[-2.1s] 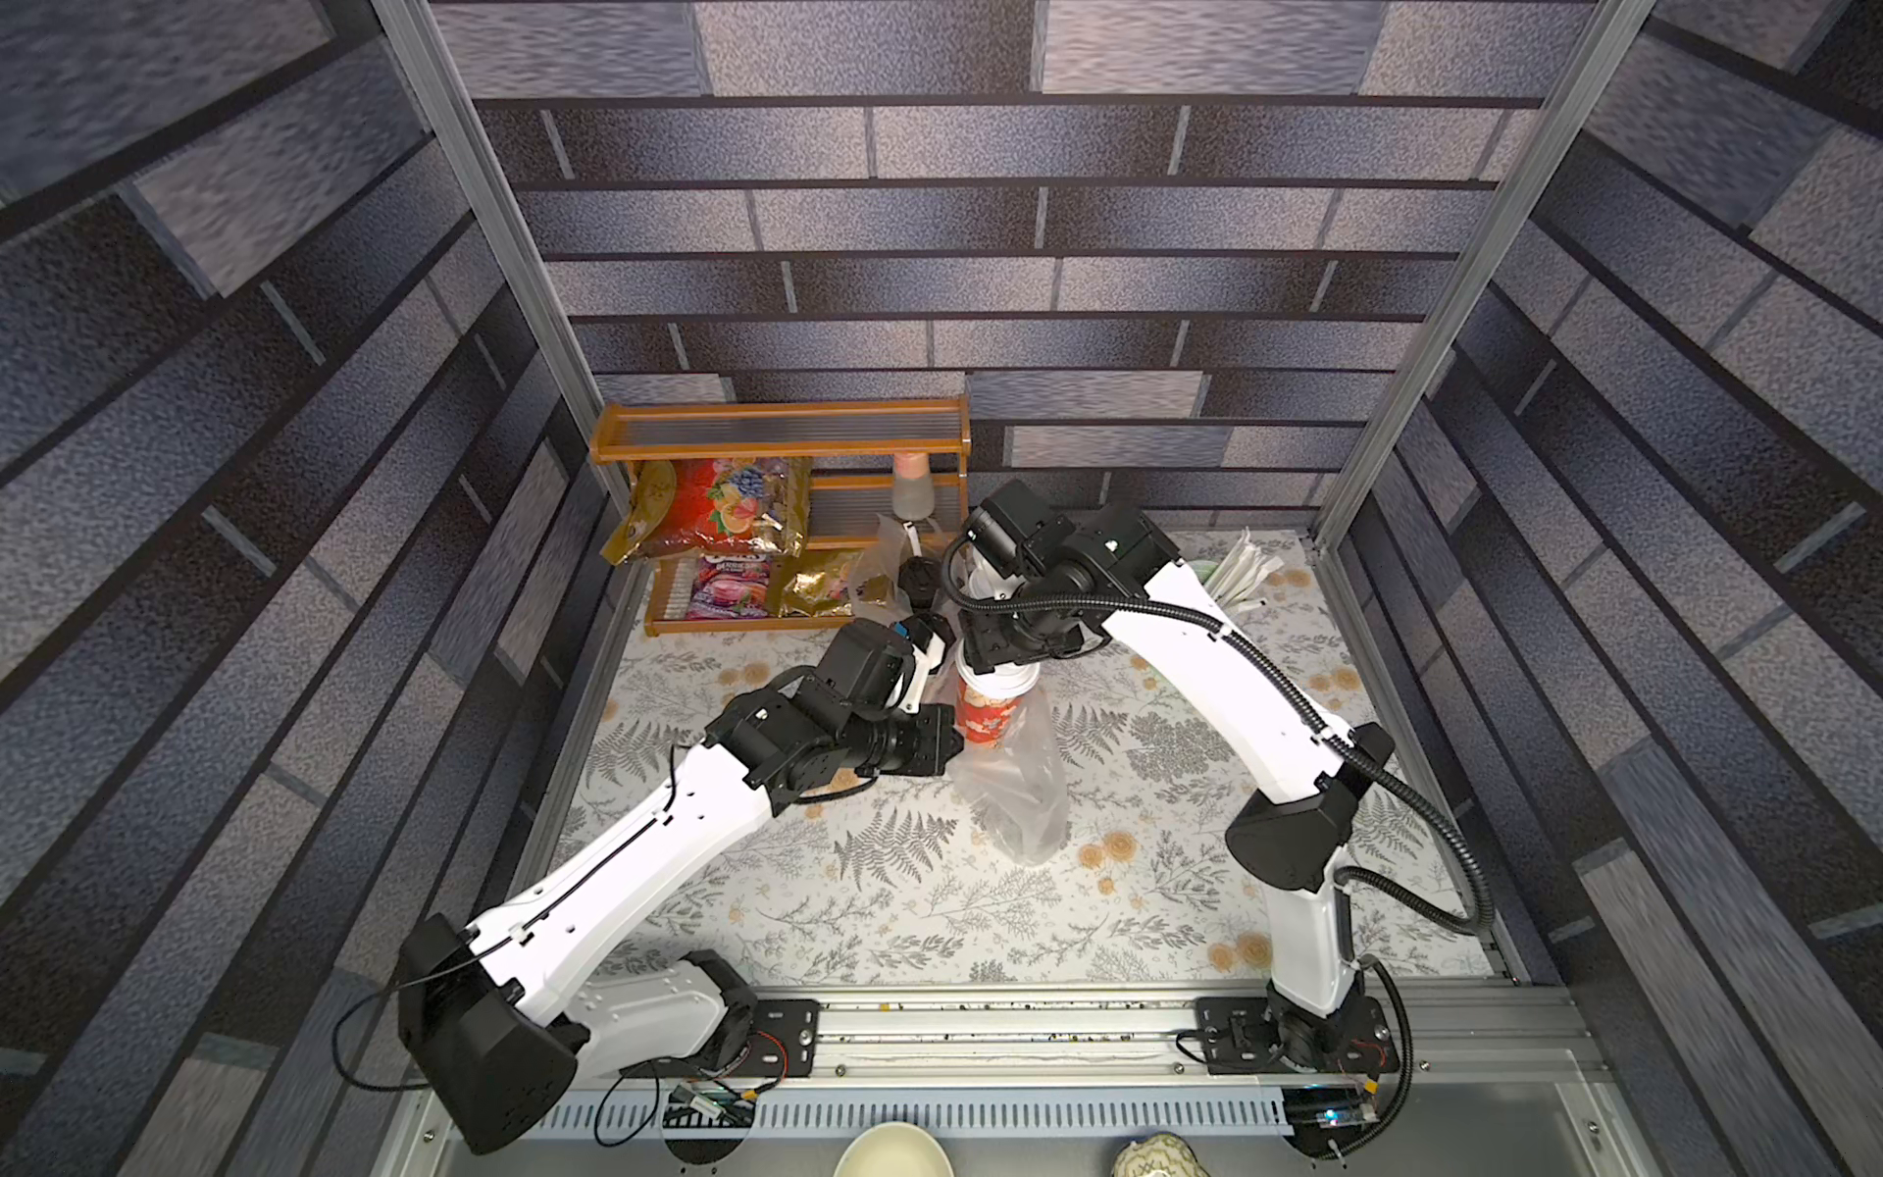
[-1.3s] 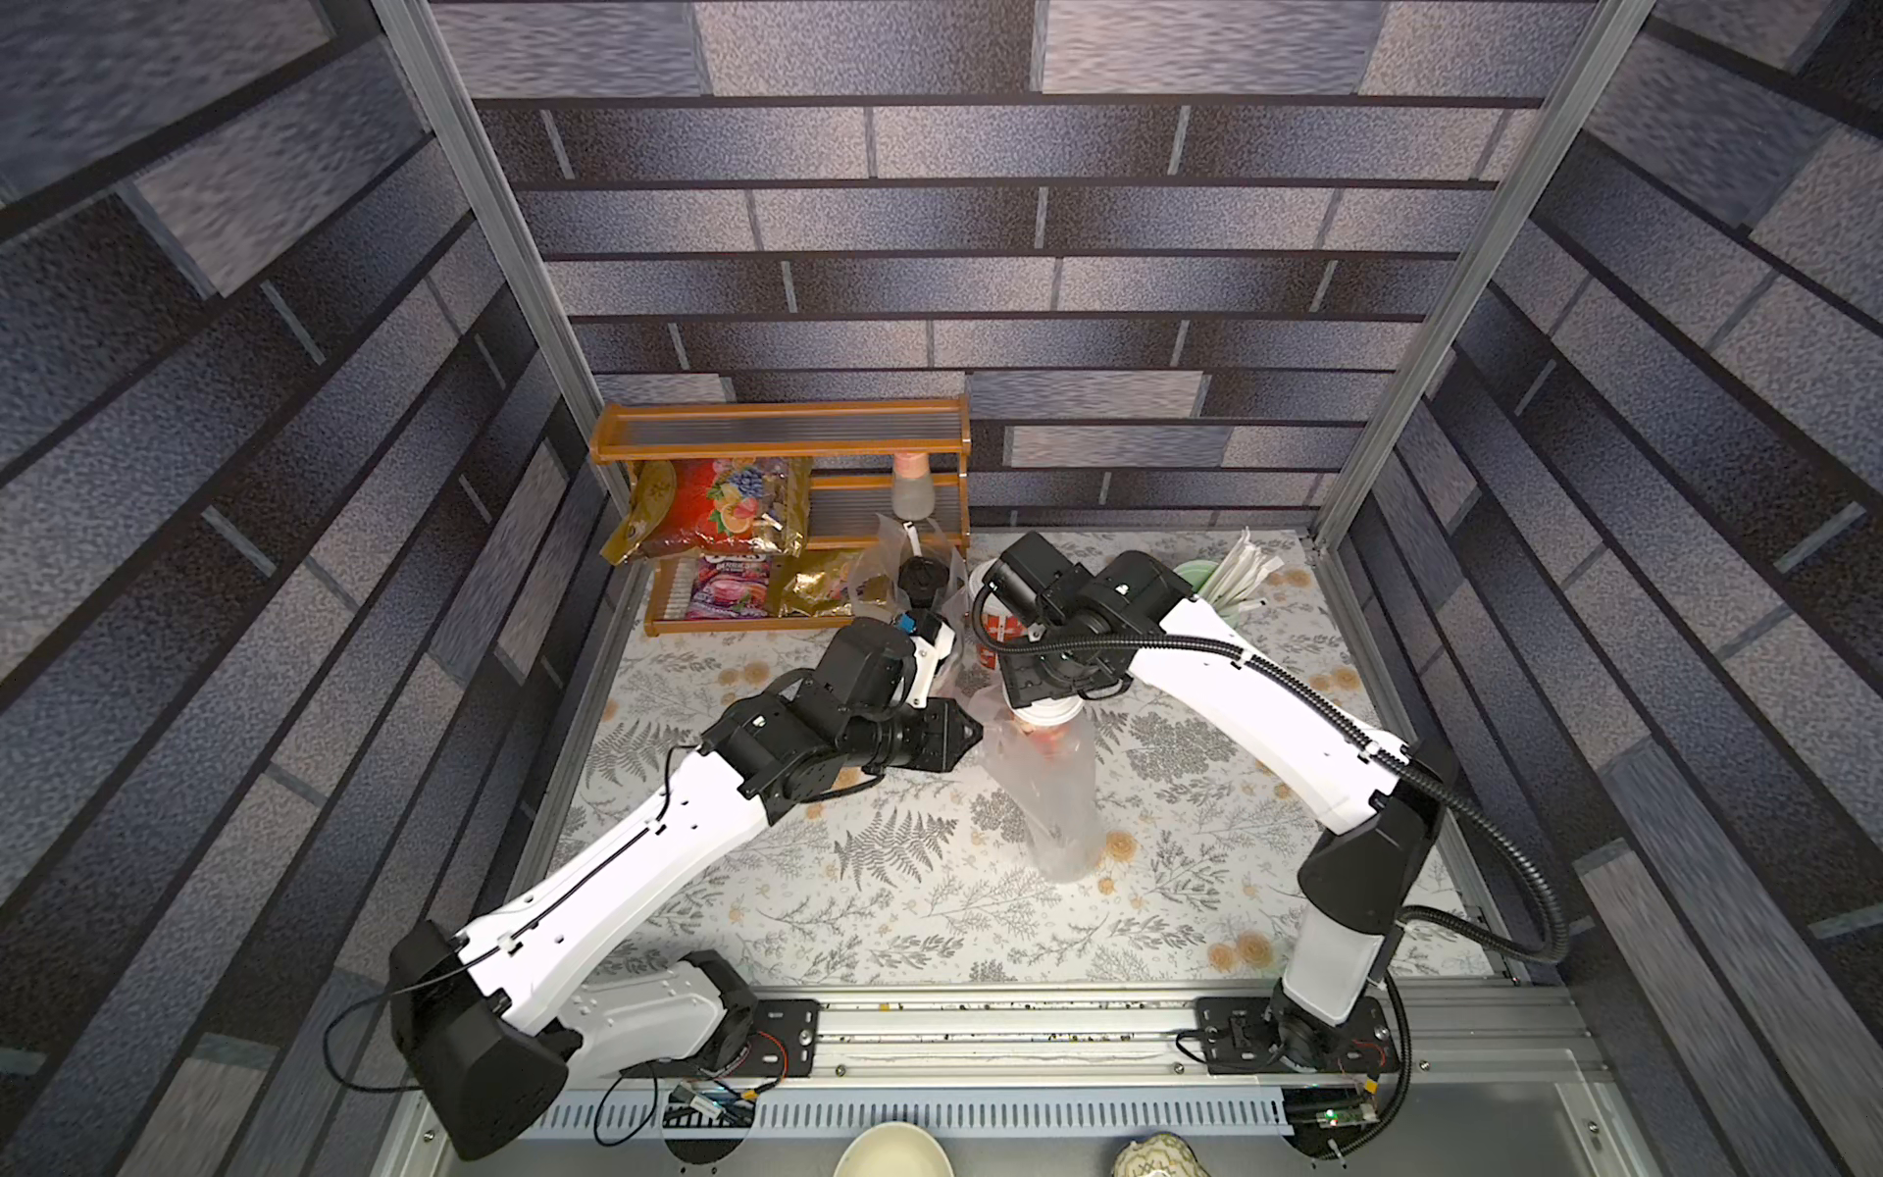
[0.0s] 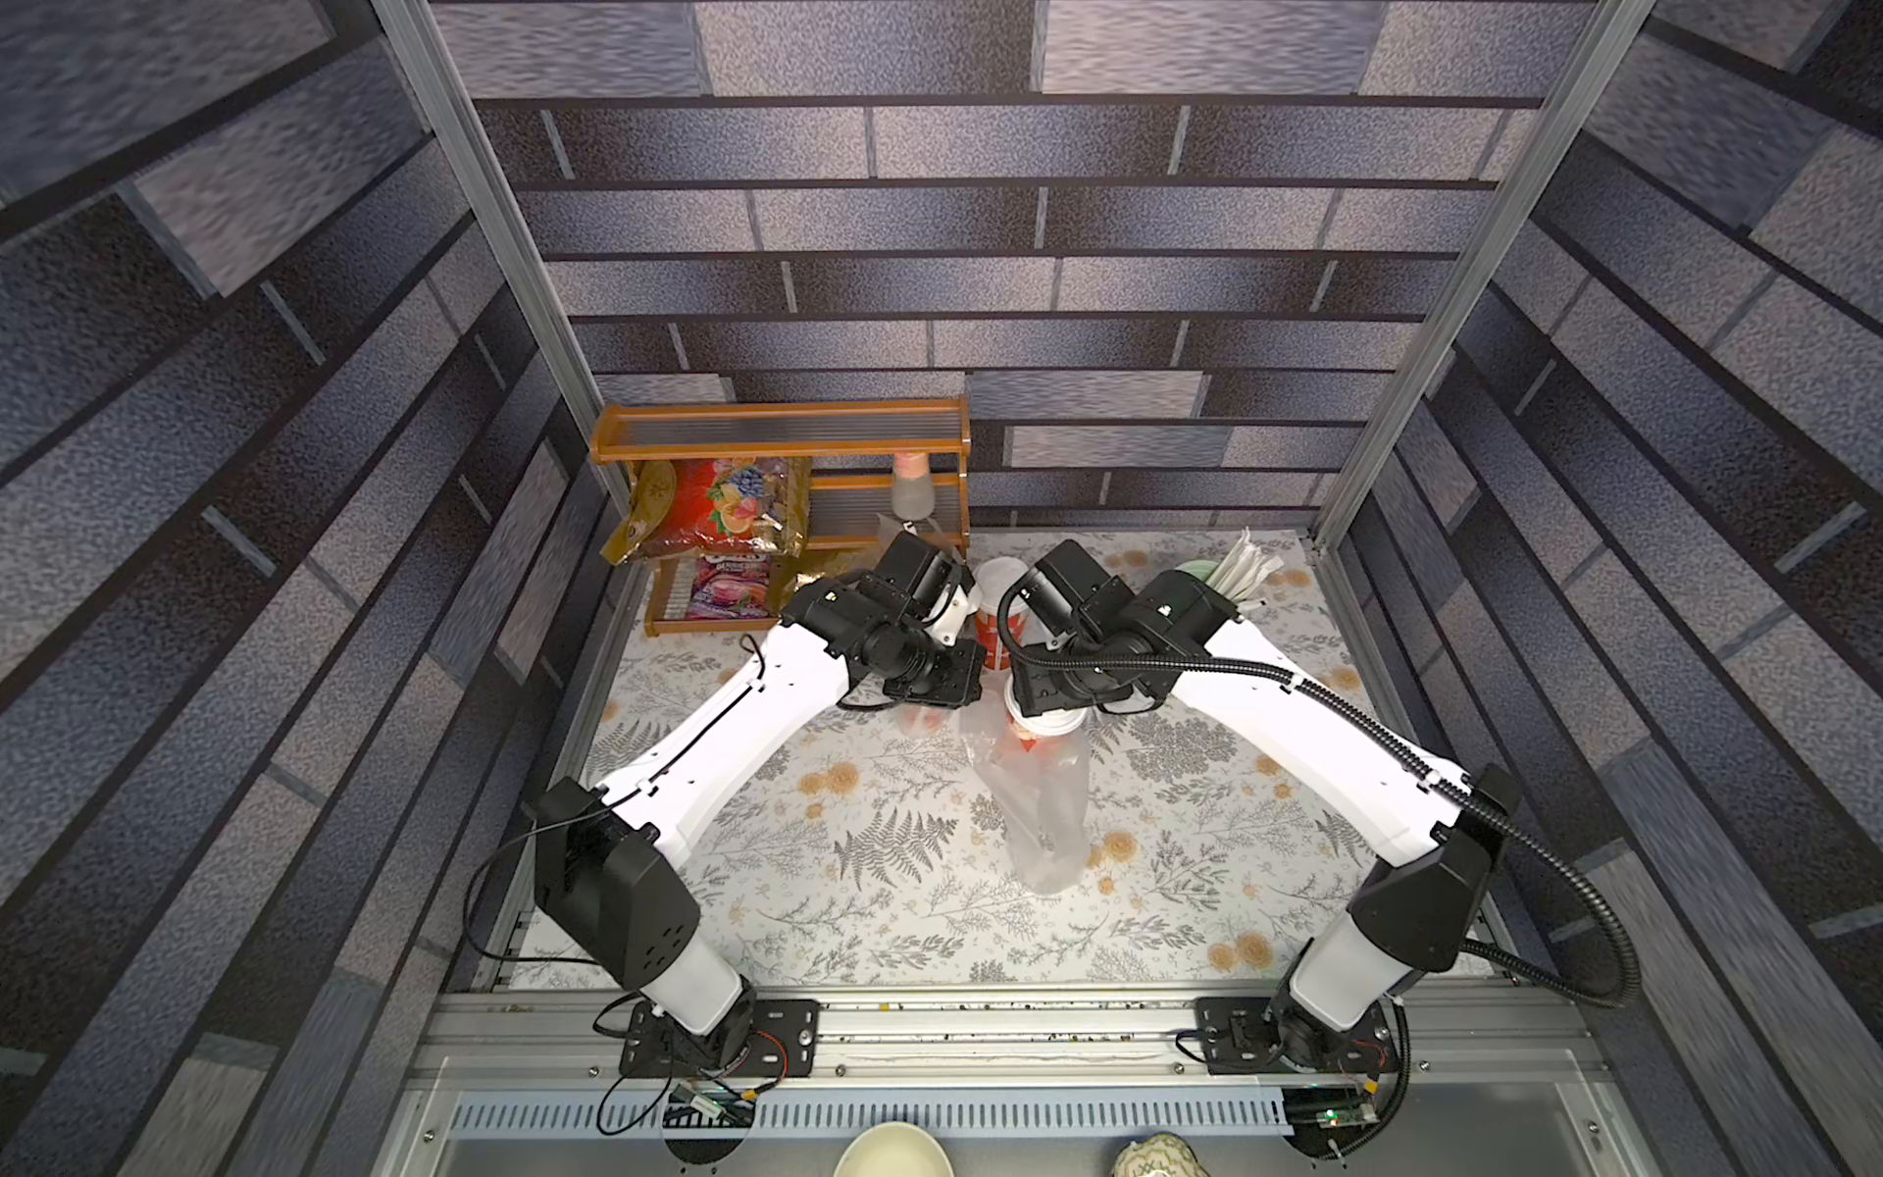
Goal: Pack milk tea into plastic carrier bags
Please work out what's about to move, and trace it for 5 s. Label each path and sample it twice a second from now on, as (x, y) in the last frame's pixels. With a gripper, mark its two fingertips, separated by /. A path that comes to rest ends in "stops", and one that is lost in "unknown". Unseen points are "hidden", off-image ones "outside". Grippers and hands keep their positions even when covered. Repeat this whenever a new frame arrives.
left gripper: (980, 686)/(977, 694) (997, 668)/(994, 677) (997, 653)/(994, 662) (994, 650)/(992, 659) (996, 659)/(993, 667) (1002, 671)/(999, 680) (1010, 672)/(1007, 681) (1012, 674)/(1009, 683) stops
right gripper: (1012, 715)/(1080, 709) (1015, 725)/(1081, 719) (1021, 736)/(1086, 730) (1019, 734)/(1084, 728) (1014, 732)/(1083, 724) (1039, 724)/(1086, 724) (1083, 723)/(1091, 736) (1083, 744)/(1089, 753) (1106, 750)/(1112, 759) (1106, 697)/(1112, 709) (1092, 658)/(1101, 674)

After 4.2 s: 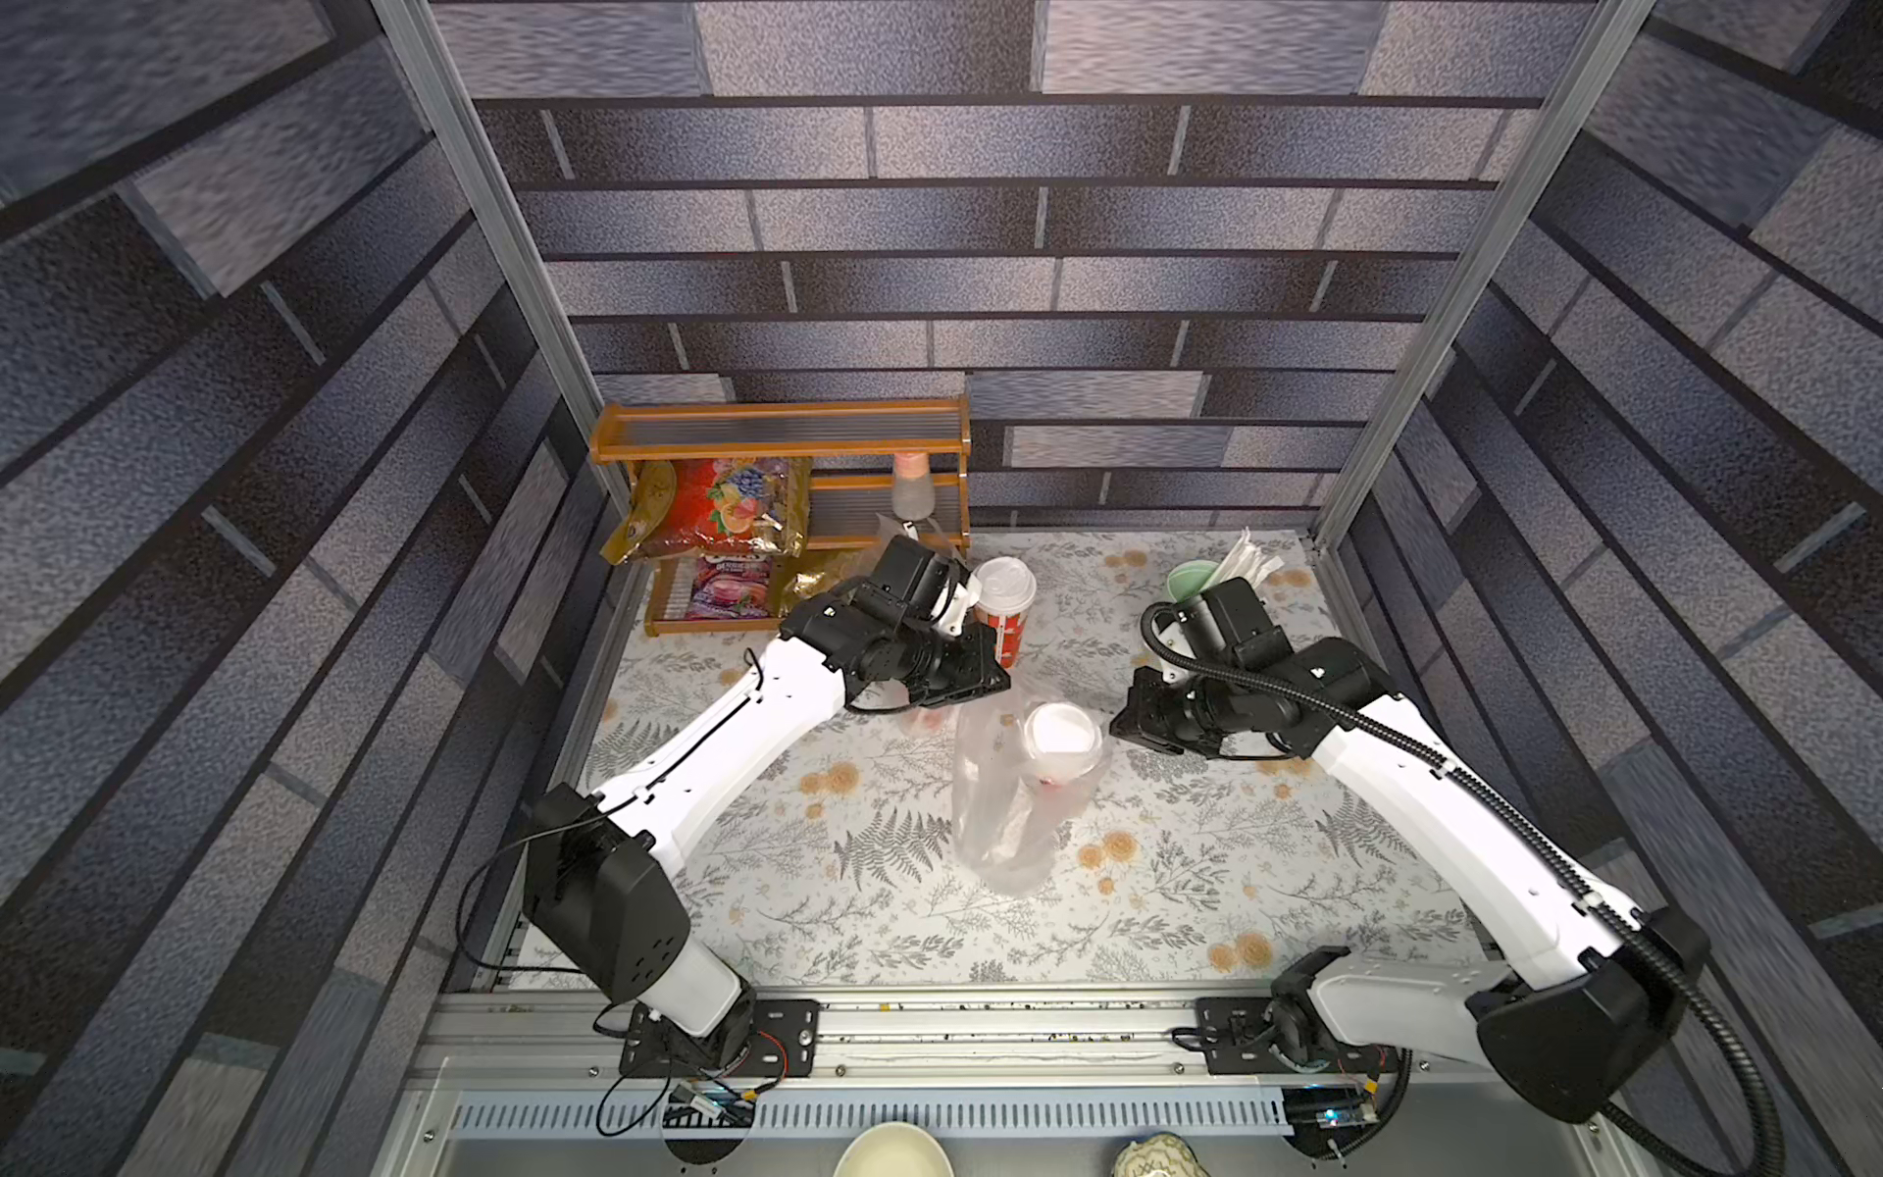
red milk tea cup with white lid: (1000, 612) (1000, 612) (1000, 612) (1000, 612) (1000, 612) (1000, 612) (999, 614) (1003, 617) (1050, 584) (1073, 584) (1063, 621)
left gripper: (1012, 677)/(1009, 686) (1018, 671)/(1015, 680) (1025, 681)/(1025, 694) (1022, 691)/(1026, 711) (953, 683)/(959, 707) (911, 677)/(918, 701) (904, 680)/(913, 703) (917, 680)/(926, 701) (983, 680)/(992, 702) (1013, 692)/(1020, 713) (999, 713)/(1003, 728)
right gripper: (1109, 724)/(1115, 736) (1103, 680)/(1109, 691) (1085, 644)/(1096, 662) (1049, 600)/(1063, 627) (987, 573)/(1025, 591) (974, 583)/(1030, 588) (974, 592)/(1026, 593) (979, 596)/(1029, 596) (1034, 553)/(1079, 573) (1069, 541)/(1109, 579) (1070, 571)/(1108, 617)

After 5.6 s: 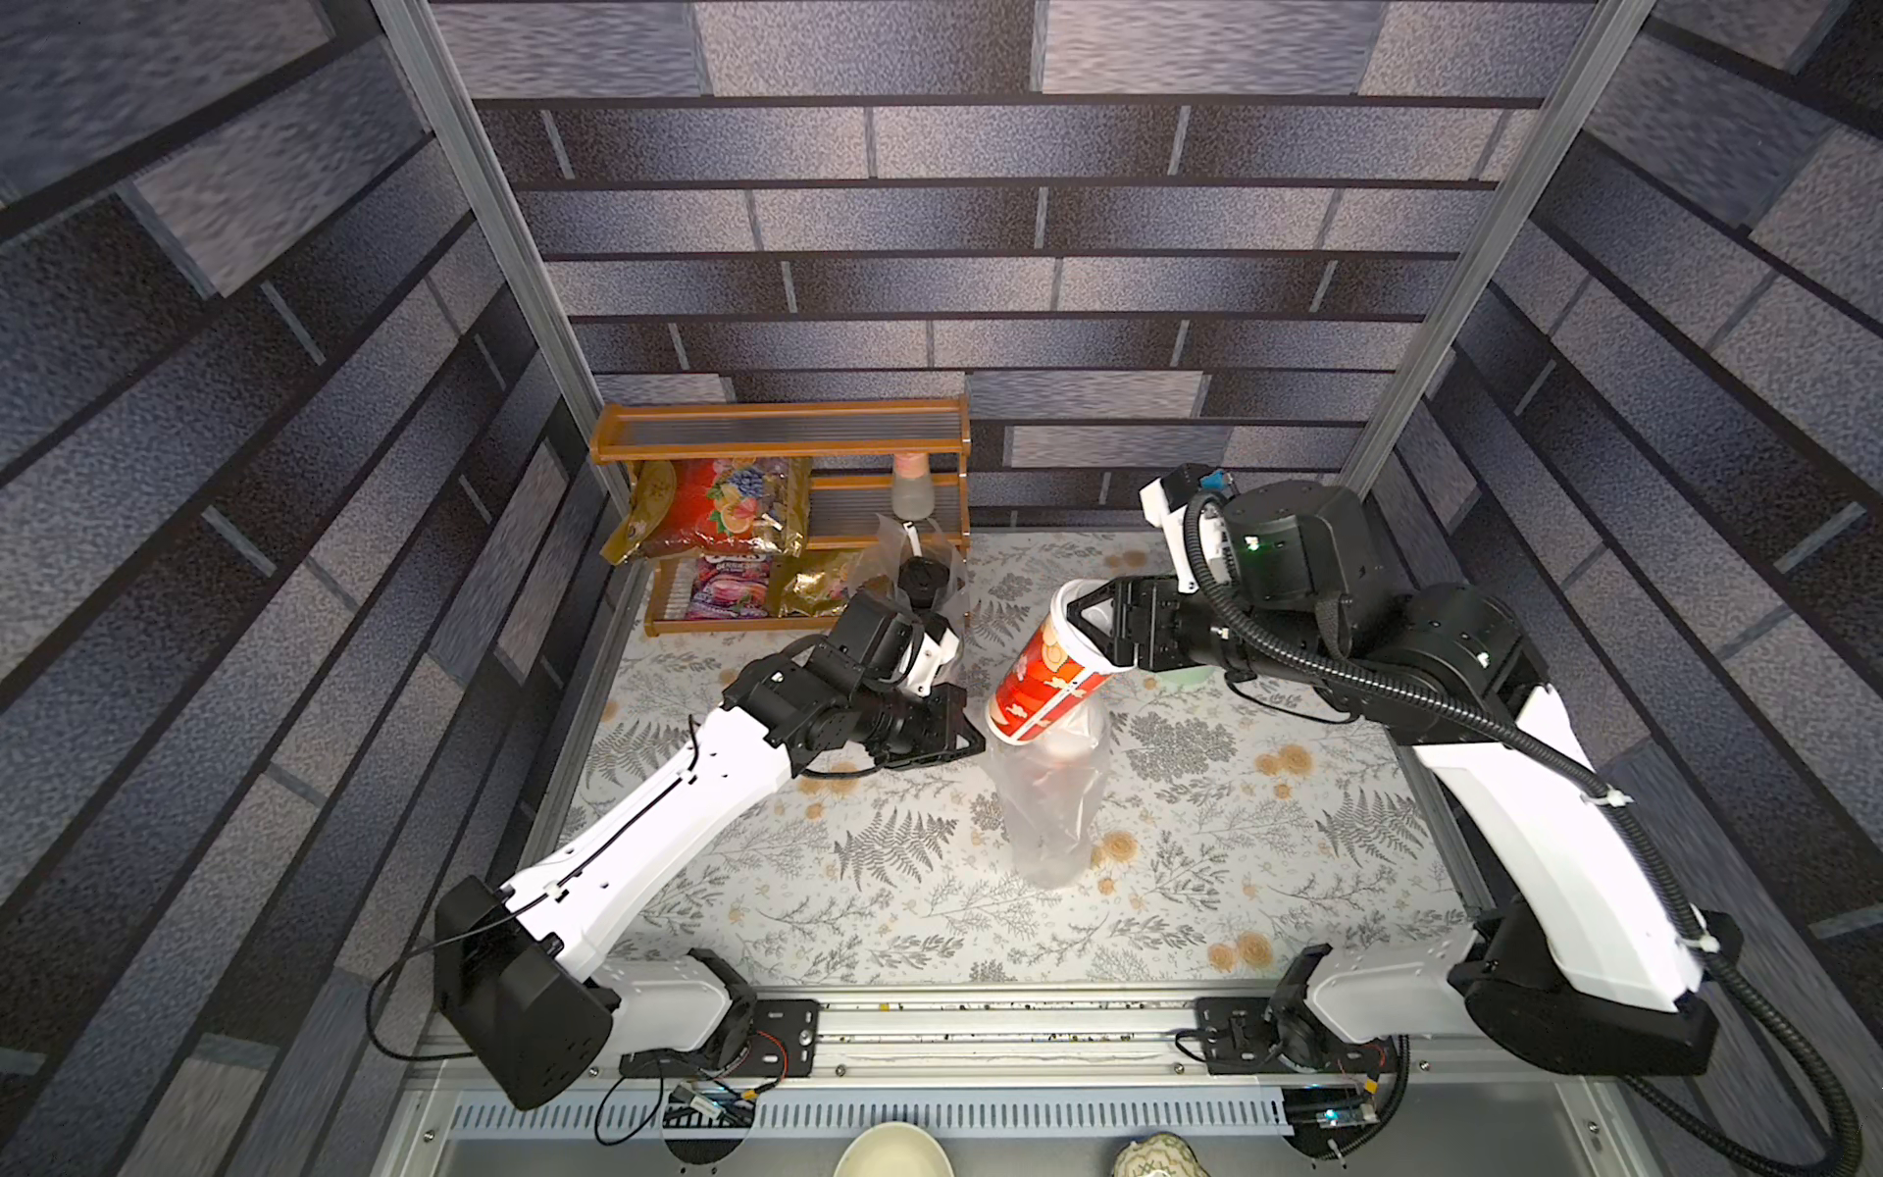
red milk tea cup with white lid: (1050, 665) (1093, 691) (1136, 717) (1130, 701) (1084, 656) (1097, 686) (1102, 734) (1068, 753) (1058, 778) (1049, 811) (1045, 824)
left gripper: (983, 739)/(983, 747) (985, 737)/(985, 746) (987, 736)/(987, 745) (989, 736)/(989, 744) (990, 734)/(990, 743) (992, 733)/(992, 742) (995, 732)/(995, 741) (1003, 730)/(1003, 739) (1011, 725)/(1011, 734) stops
right gripper: (1071, 606)/(1106, 662) (1100, 632)/(1139, 686) (1130, 658)/(1172, 710) (1122, 644)/(1166, 694) (1079, 606)/(1123, 655) (1083, 639)/(1129, 684) (1082, 681)/(1131, 723) (1045, 697)/(1097, 736) (1035, 734)/(1083, 775) (1028, 777)/(1070, 816) (1032, 797)/(1071, 836)

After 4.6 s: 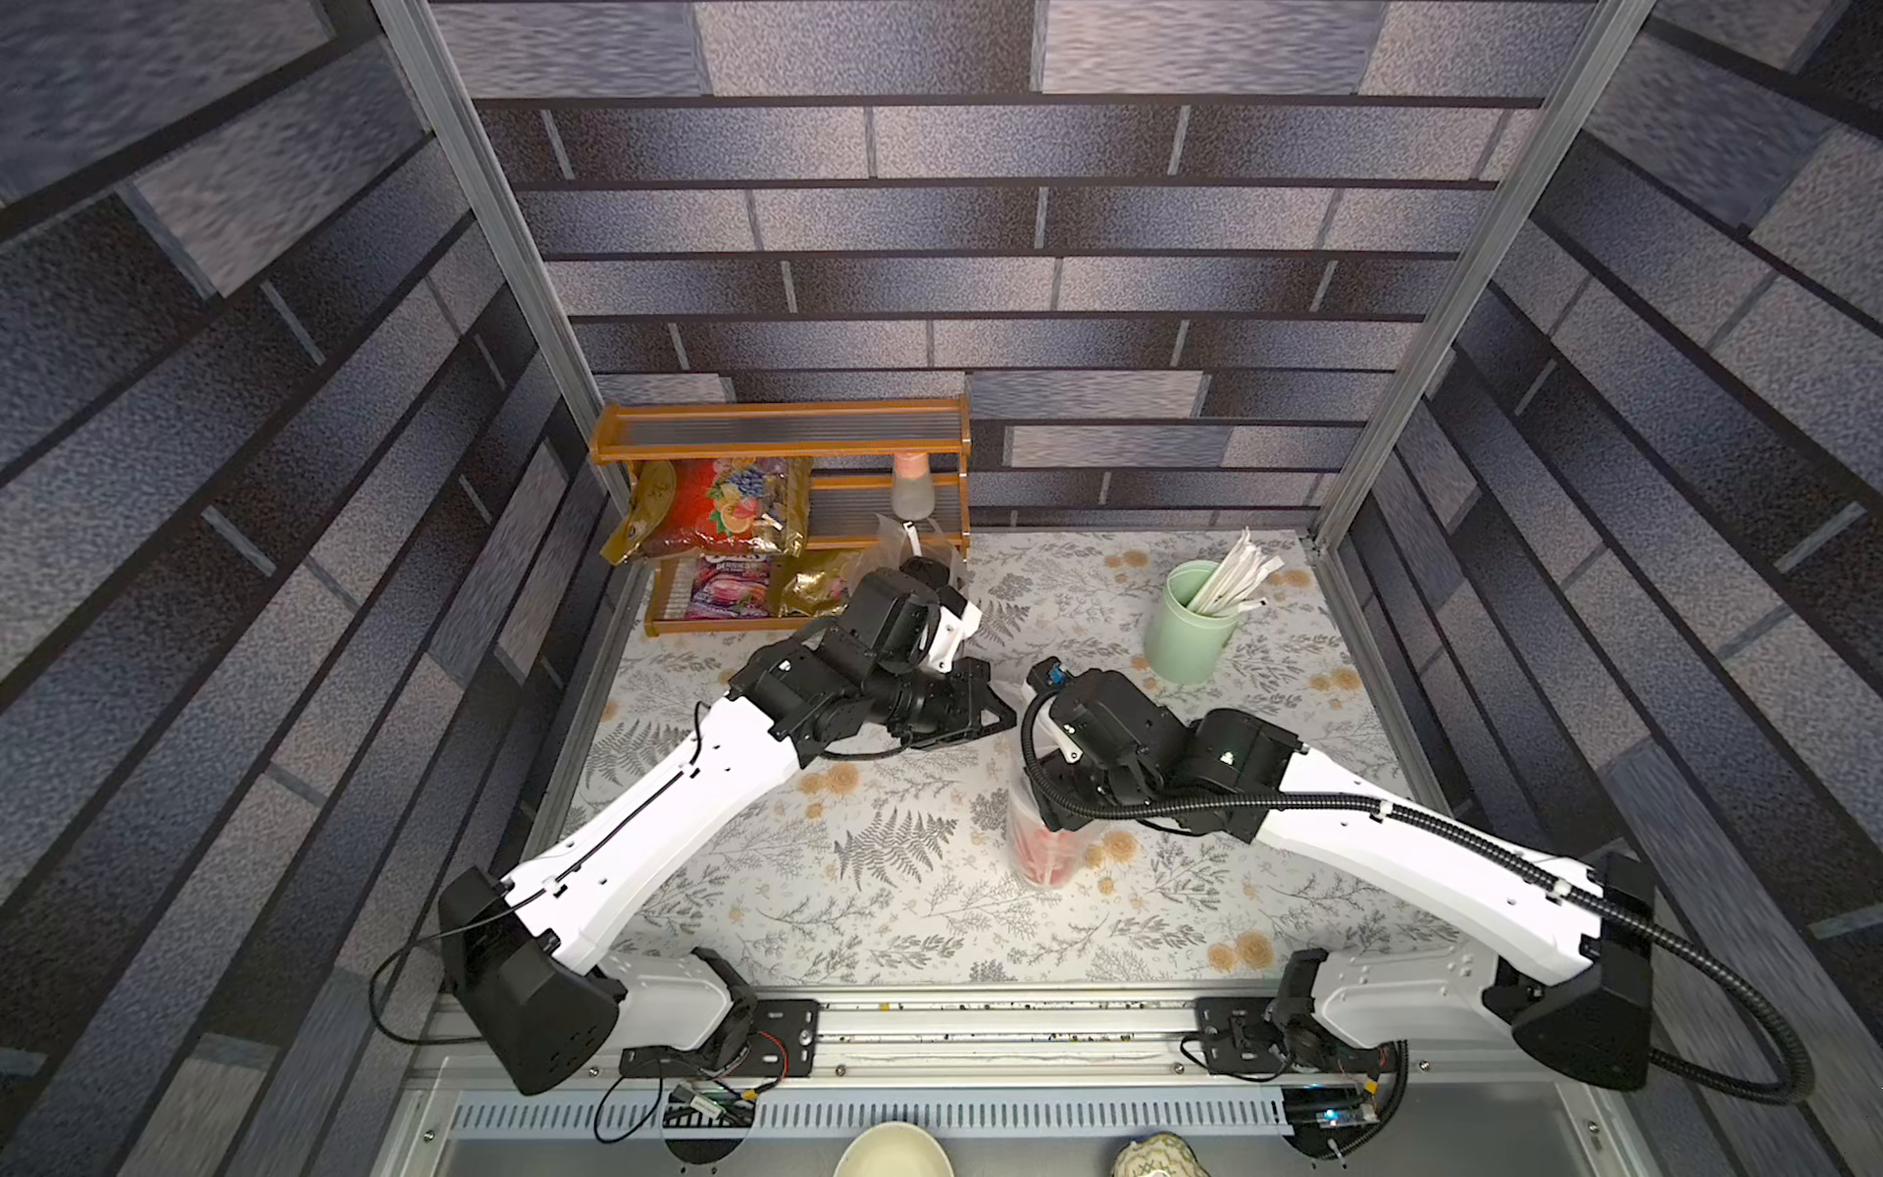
left gripper: (1015, 715)/(1015, 724) (1019, 710)/(1020, 722) (1025, 689)/(1030, 711) (1023, 674)/(1027, 696) (1009, 680)/(1009, 697) stops
right gripper: (1027, 786)/(1068, 824) (1032, 785)/(1073, 827) (1061, 705)/(1101, 750) (1170, 597)/(1187, 628) (1232, 576)/(1251, 597) (1225, 585)/(1242, 604) (1190, 591)/(1208, 612) (1169, 591)/(1192, 609) (1177, 589)/(1195, 601) (1180, 600)/(1195, 609) (1195, 580)/(1206, 586)

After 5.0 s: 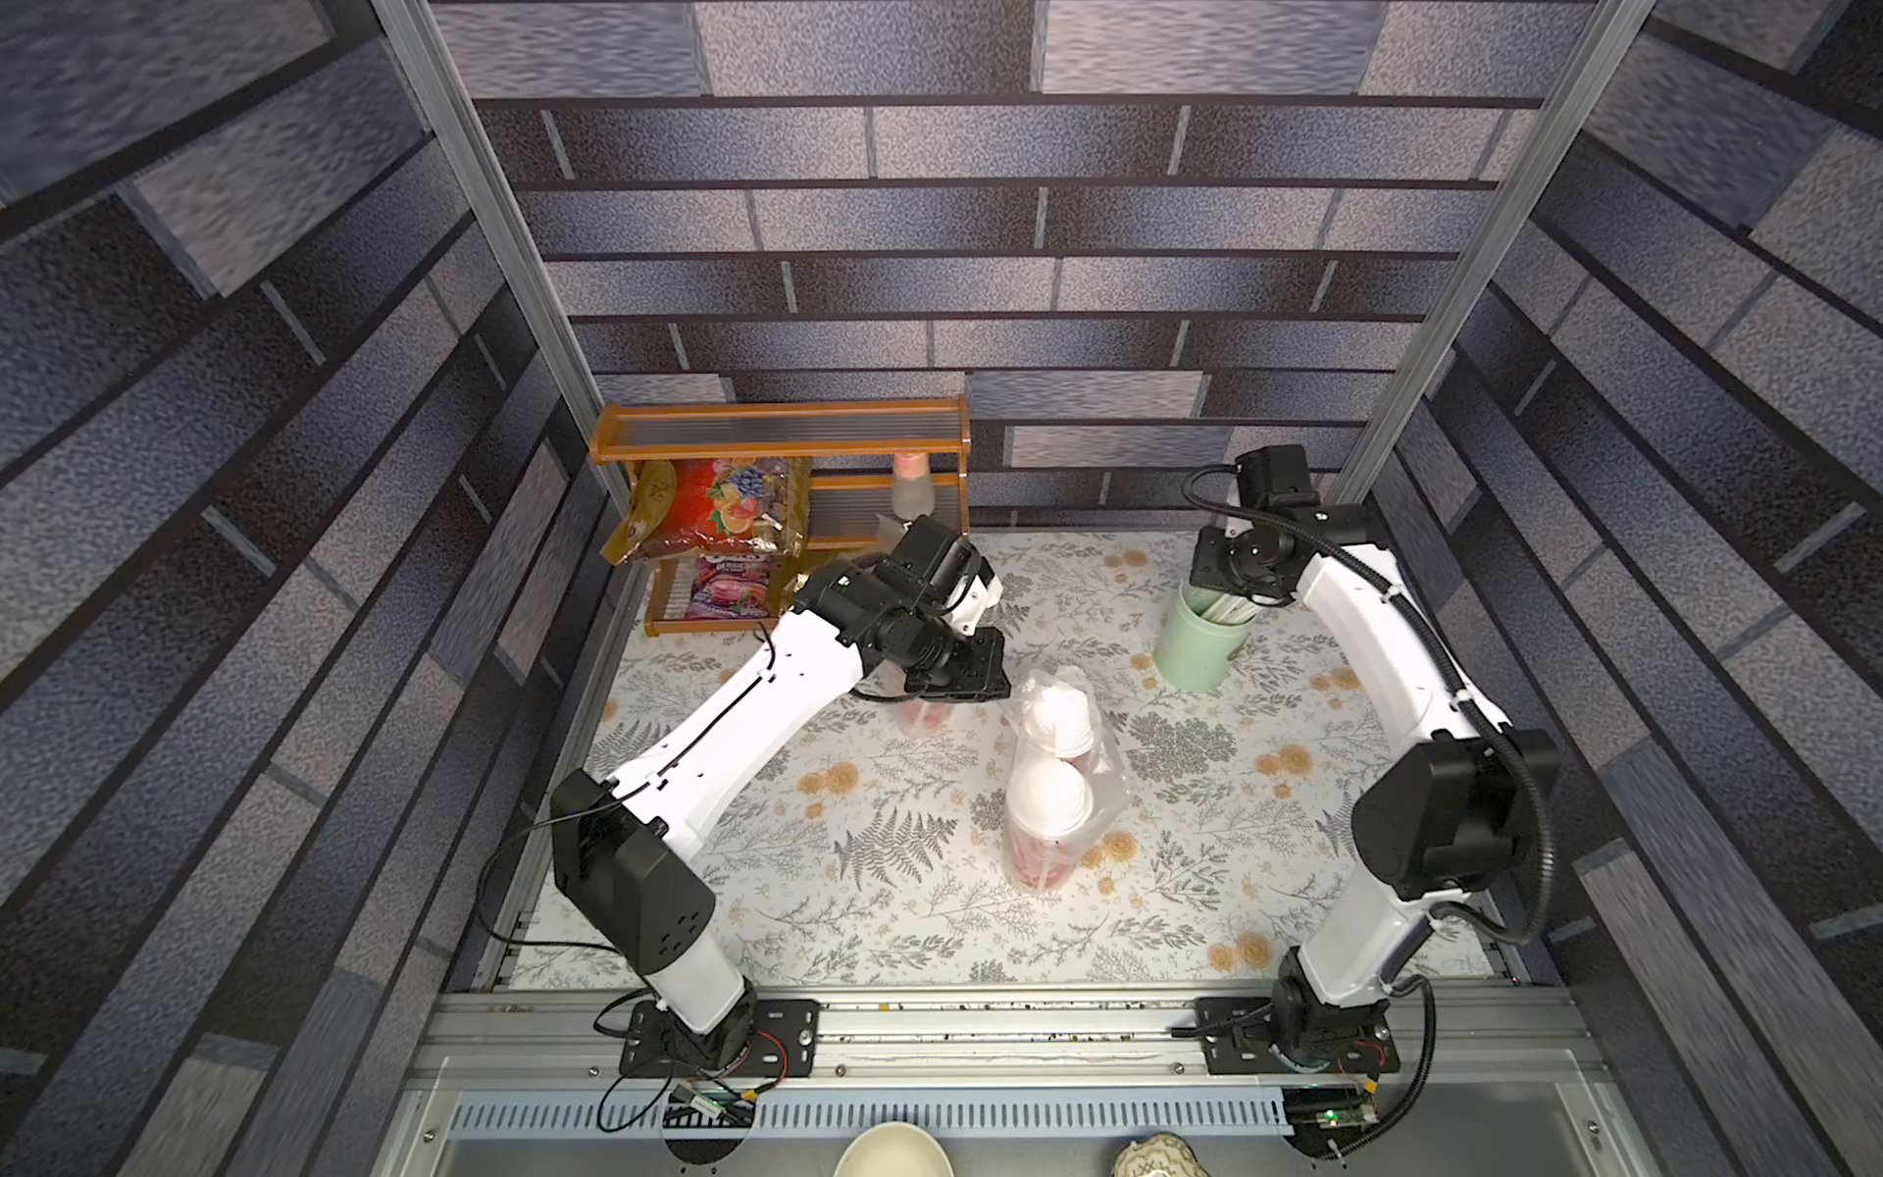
white wrapped straw: (1212, 603) (1218, 565) (1148, 674) (1103, 666) (1066, 654) (1078, 661) (1052, 654) (1046, 662) (1048, 674) (1045, 683) (1041, 662)
left gripper: (1009, 680)/(1009, 697) (1030, 656)/(1036, 674) (1074, 686)/(1068, 706) (1037, 676)/(1026, 696) (1024, 662)/(1015, 679) stops
right gripper: (1195, 580)/(1206, 586) (1262, 553)/(1265, 562) (1200, 653)/(1203, 659) (1144, 639)/(1149, 647) (1098, 622)/(1104, 630) (1110, 631)/(1116, 640) (1082, 620)/(1087, 629) (1059, 634)/(1067, 641) (1041, 653)/(1050, 659) (1033, 665)/(1045, 671) (1092, 606)/(1112, 627)

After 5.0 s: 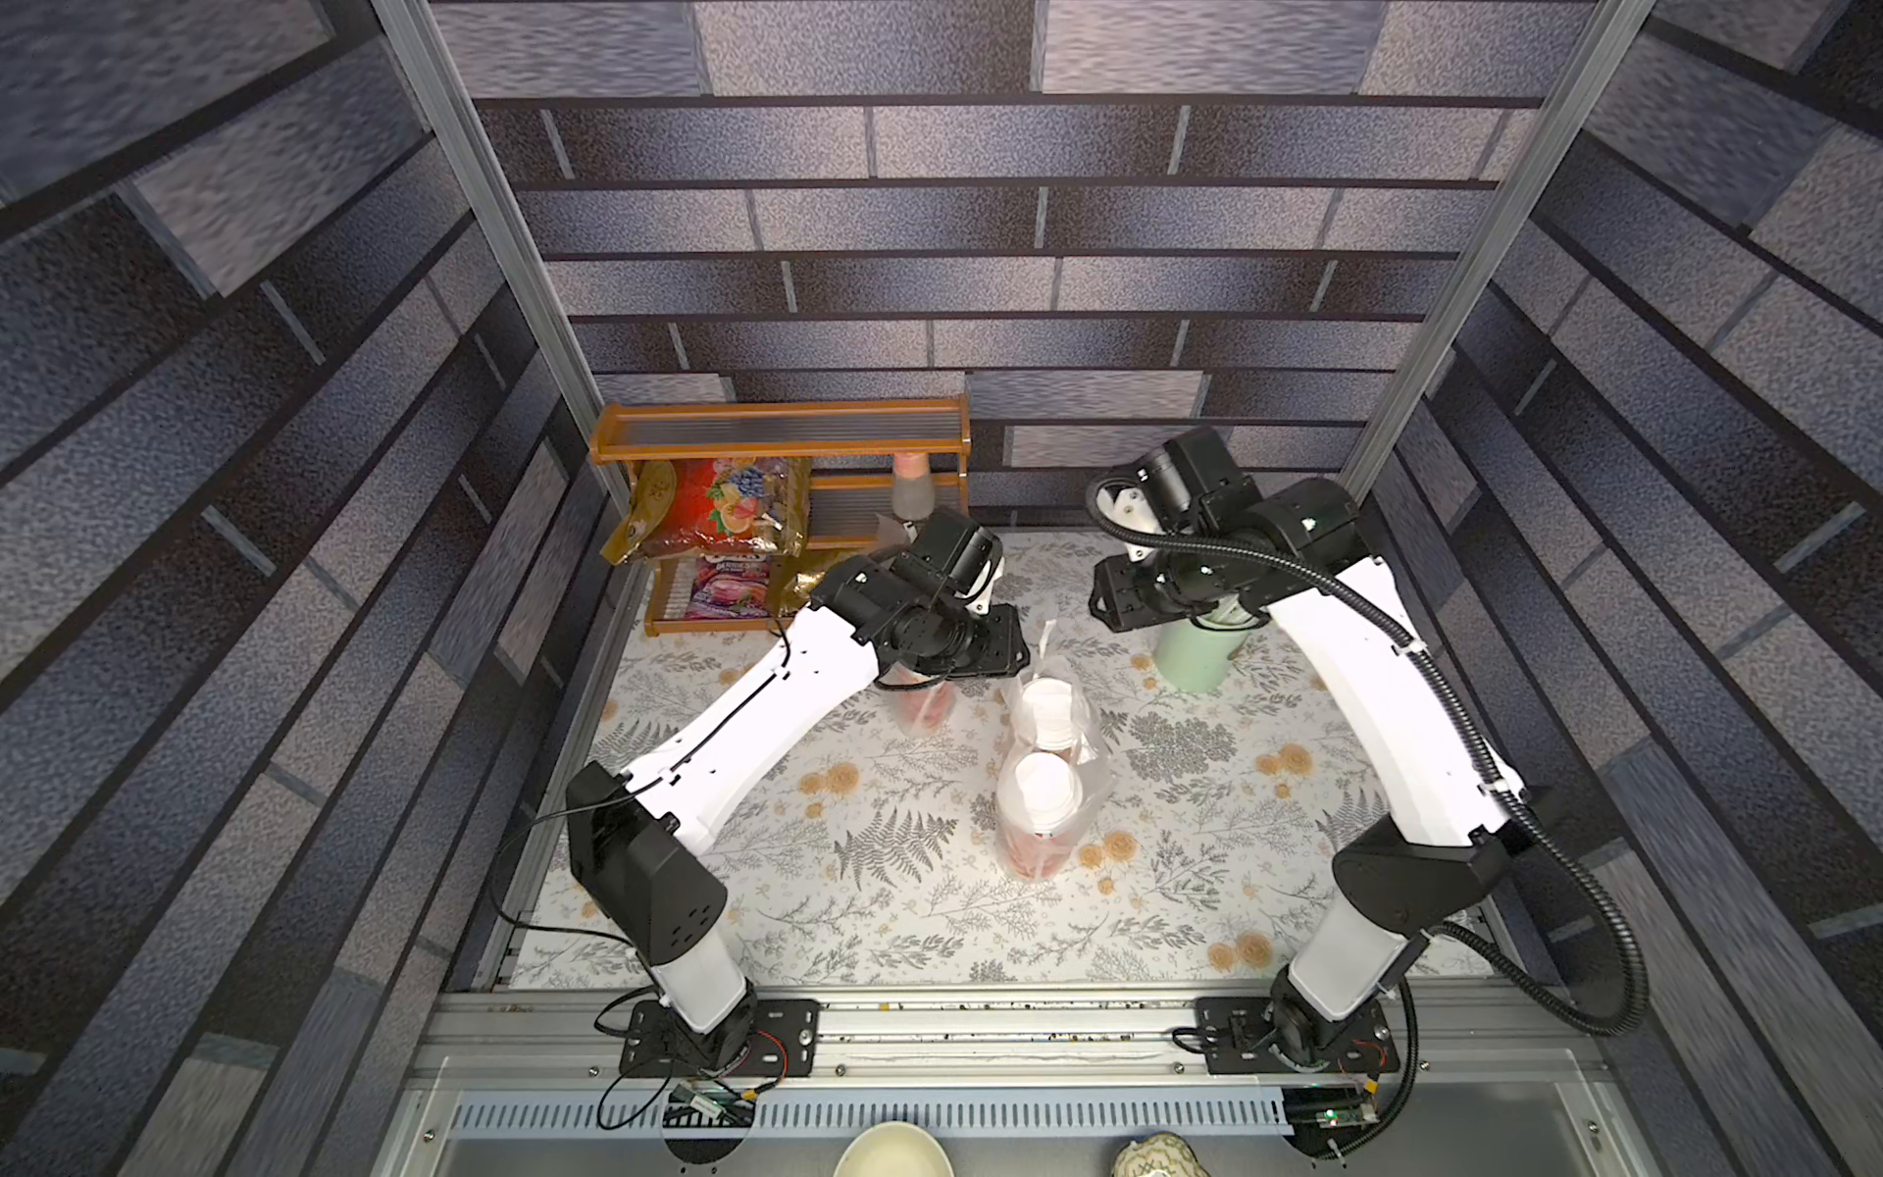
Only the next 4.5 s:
left gripper: (1027, 653)/(1021, 671) (1016, 651)/(1012, 670) (1005, 648)/(1004, 668) (1000, 647)/(1000, 668) (1000, 647)/(1000, 668) (999, 647)/(999, 668) (998, 647)/(998, 668) (994, 649)/(994, 670) (1004, 677)/(1004, 700) (1028, 743)/(1020, 767)
right gripper: (1092, 606)/(1112, 627) (1153, 596)/(1171, 614) (1214, 587)/(1230, 602) (1243, 575)/(1258, 591) (1243, 566)/(1258, 582) (1233, 561)/(1247, 574) (1222, 555)/(1237, 565) (1213, 551)/(1224, 558) (1241, 509)/(1249, 515) (1241, 534)/(1248, 544)

